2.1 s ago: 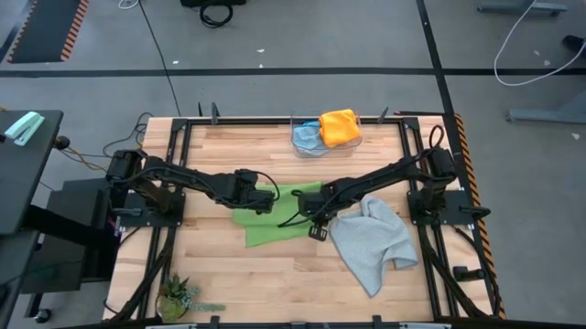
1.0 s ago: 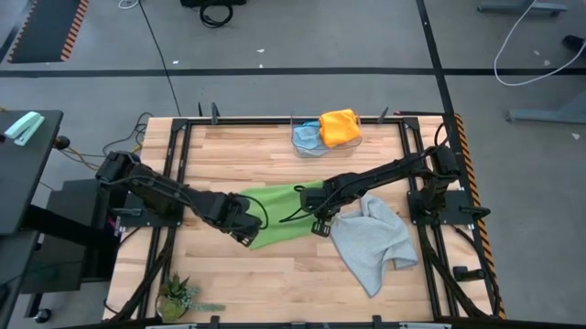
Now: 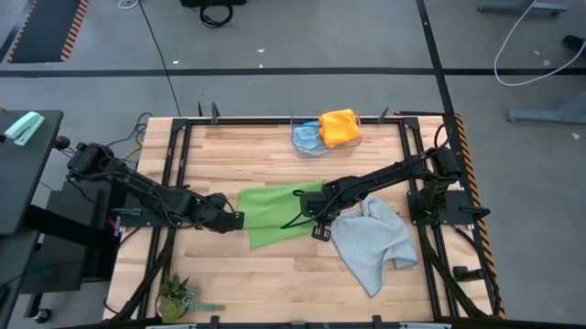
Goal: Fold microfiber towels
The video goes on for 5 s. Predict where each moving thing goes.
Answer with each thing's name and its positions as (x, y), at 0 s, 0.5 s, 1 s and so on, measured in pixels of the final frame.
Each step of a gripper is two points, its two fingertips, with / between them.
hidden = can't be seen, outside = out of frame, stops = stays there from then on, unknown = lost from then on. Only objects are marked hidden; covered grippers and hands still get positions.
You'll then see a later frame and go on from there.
robot's left gripper: (231, 226)/(238, 225) (235, 223)/(243, 222) (245, 223)/(246, 223) (256, 222)/(256, 222) (260, 224)/(260, 224) (254, 234)/(254, 234) (261, 244)/(261, 244) (260, 244)/(262, 244) (259, 247)/(264, 247) (264, 244)/(269, 244) (256, 253)/(262, 253)
robot's right gripper: (317, 220)/(317, 220) (317, 220)/(317, 220) (317, 220)/(317, 220) (321, 212)/(321, 212) (331, 206)/(331, 206) (335, 211)/(335, 211) (335, 214)/(335, 214) (334, 219)/(335, 216) (334, 224)/(336, 217) (339, 221)/(341, 214) (339, 206)/(341, 199)

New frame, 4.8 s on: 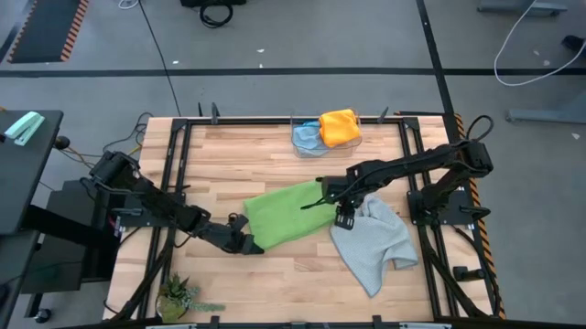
green microfiber towel: (289, 214) (289, 214) (289, 214) (289, 214) (289, 214) (289, 214) (289, 215) (289, 216) (286, 216) (282, 216) (274, 219)
robot's left gripper: (259, 252)/(264, 253) (266, 232)/(270, 232) (264, 207)/(268, 207) (259, 204)/(264, 205) (259, 204)/(264, 206) (259, 206)/(264, 207) (259, 206)/(264, 207) (260, 209)/(264, 210) (253, 218)/(257, 219) (251, 219)/(251, 219) (255, 211)/(255, 211)
robot's right gripper: (340, 215)/(342, 208) (335, 198)/(338, 193) (332, 199)/(337, 198) (334, 201)/(339, 202) (331, 193)/(336, 193) (322, 201)/(327, 201) (317, 204)/(322, 204) (318, 208)/(319, 207) (315, 208)/(315, 208) (306, 202)/(306, 202) (294, 200)/(294, 200)

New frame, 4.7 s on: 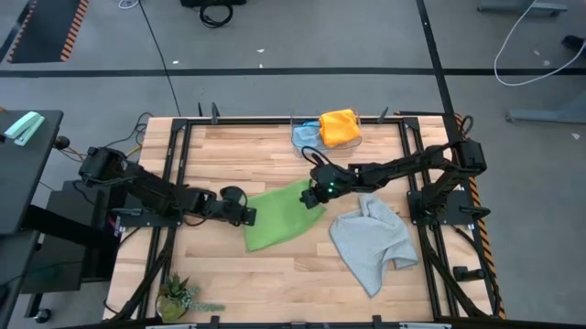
green microfiber towel: (281, 216) (270, 221) (259, 226) (257, 228) (268, 228) (279, 227) (281, 226) (276, 223) (272, 217) stops
robot's left gripper: (253, 216)/(253, 216) (255, 211)/(256, 211) (247, 208)/(248, 208) (237, 219)/(238, 219) (248, 221)/(249, 221) (270, 215)/(270, 215) (277, 214)/(277, 214) (259, 200)/(259, 200) (258, 208)/(259, 209) (238, 210)/(239, 210) (239, 204)/(239, 204)
robot's right gripper: (302, 199)/(302, 199) (288, 207)/(288, 207) (270, 222)/(270, 222) (269, 220)/(270, 220) (276, 222)/(276, 222) (299, 217)/(299, 217) (293, 218)/(293, 218) (288, 211)/(288, 211) (283, 203)/(283, 203) (282, 204)/(282, 204) (283, 215)/(283, 215)

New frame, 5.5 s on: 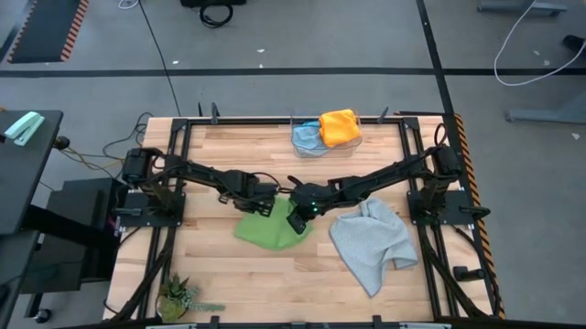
robot's left gripper: (250, 208)/(250, 208) (265, 205)/(265, 205) (268, 203)/(269, 203) (270, 202)/(271, 202) (270, 202)/(271, 202) (271, 202)/(272, 202) (272, 201)/(273, 201) (272, 198)/(273, 199) (273, 201)/(273, 201) (280, 237)/(280, 237) (293, 248)/(293, 248)
robot's right gripper: (288, 217)/(288, 217) (298, 216)/(298, 216) (286, 210)/(286, 210) (280, 214)/(281, 214) (281, 209)/(283, 206) (282, 210)/(285, 206) (286, 209)/(289, 204) (302, 206)/(304, 201) (304, 200)/(304, 200) (300, 198)/(300, 198) (306, 203)/(306, 203)

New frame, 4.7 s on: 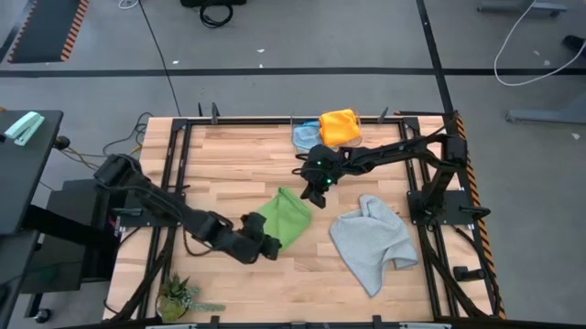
robot's left gripper: (281, 245)/(282, 245) (297, 244)/(298, 244) (291, 239)/(291, 239) (290, 240)/(291, 241) (289, 241)/(290, 241) (287, 237)/(288, 237) (277, 230)/(277, 231) (274, 233)/(275, 233) (269, 238)/(269, 239) (268, 237)/(269, 238) (290, 247)/(291, 248)
robot's right gripper: (301, 198)/(301, 198) (310, 213)/(310, 213) (306, 218)/(306, 218) (303, 219)/(303, 219) (313, 217)/(313, 217) (308, 216)/(308, 216) (296, 223)/(296, 223) (271, 233)/(271, 233) (264, 220)/(264, 220) (295, 205)/(296, 205) (294, 201)/(294, 201)

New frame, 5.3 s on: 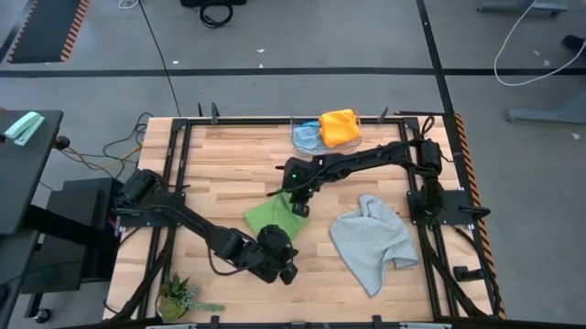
robot's left gripper: (297, 251)/(297, 251) (305, 243)/(306, 243) (292, 233)/(292, 233) (284, 224)/(284, 224) (296, 234)/(298, 235) (297, 227)/(303, 231) (292, 223)/(300, 227) (293, 224)/(300, 227) (294, 222)/(301, 225) (296, 224)/(299, 225) (294, 224)/(295, 224)

